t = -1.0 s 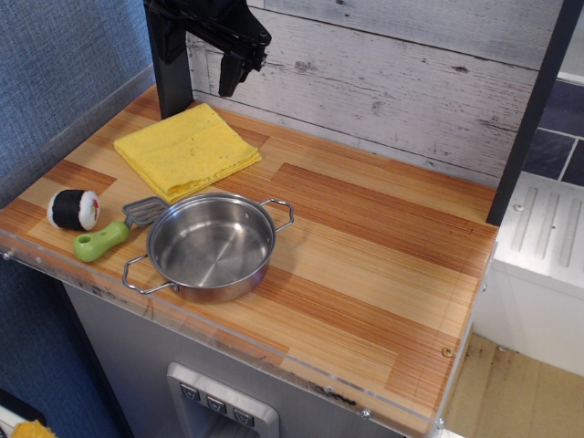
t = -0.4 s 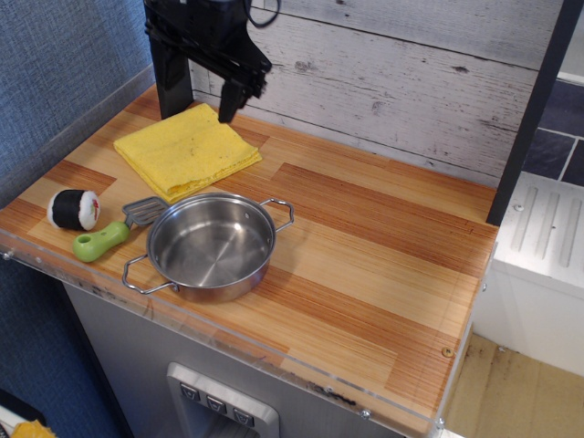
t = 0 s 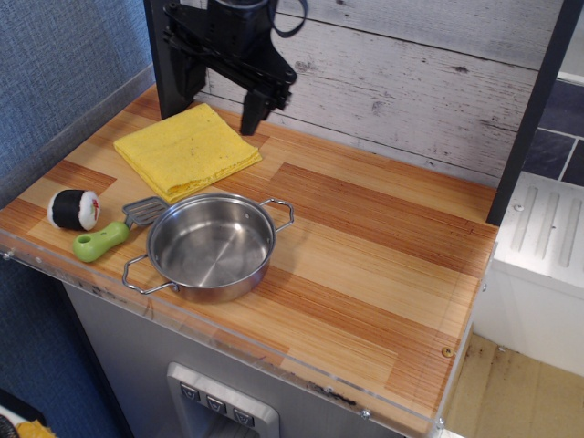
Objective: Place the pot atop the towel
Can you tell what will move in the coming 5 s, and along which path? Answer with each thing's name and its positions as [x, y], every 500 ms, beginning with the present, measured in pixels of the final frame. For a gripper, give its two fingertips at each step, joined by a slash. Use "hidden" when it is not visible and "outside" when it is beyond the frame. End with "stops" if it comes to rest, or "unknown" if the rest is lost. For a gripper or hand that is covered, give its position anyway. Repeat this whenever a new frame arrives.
steel pot: [211, 246] [211, 246] [211, 246] [211, 246] [211, 246] [210, 246] [207, 245] [205, 229] [201, 194] [202, 133] [185, 113]
black robot gripper: [187, 100]/[246, 134] [207, 149]/[266, 193] [216, 205]/[272, 255] [226, 226]/[280, 275] [230, 241]/[282, 290] [228, 253]/[272, 296] [242, 268]/[256, 281] [233, 258]/[246, 272] [232, 225]/[244, 238] [233, 160]/[246, 172] [214, 136]/[224, 148]

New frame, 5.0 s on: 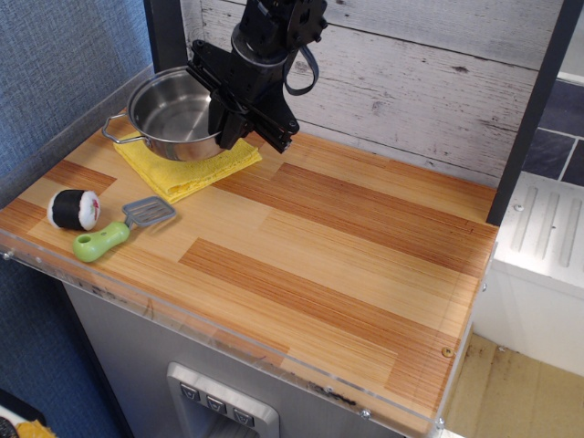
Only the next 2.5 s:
steel pot: [185, 113] [176, 119] [177, 125] [177, 131] stops
black robot gripper: [214, 136]/[224, 148] [201, 137]/[214, 151] [196, 136]/[223, 161] [190, 134]/[232, 170] [200, 110]/[248, 150] [211, 85]/[262, 127]

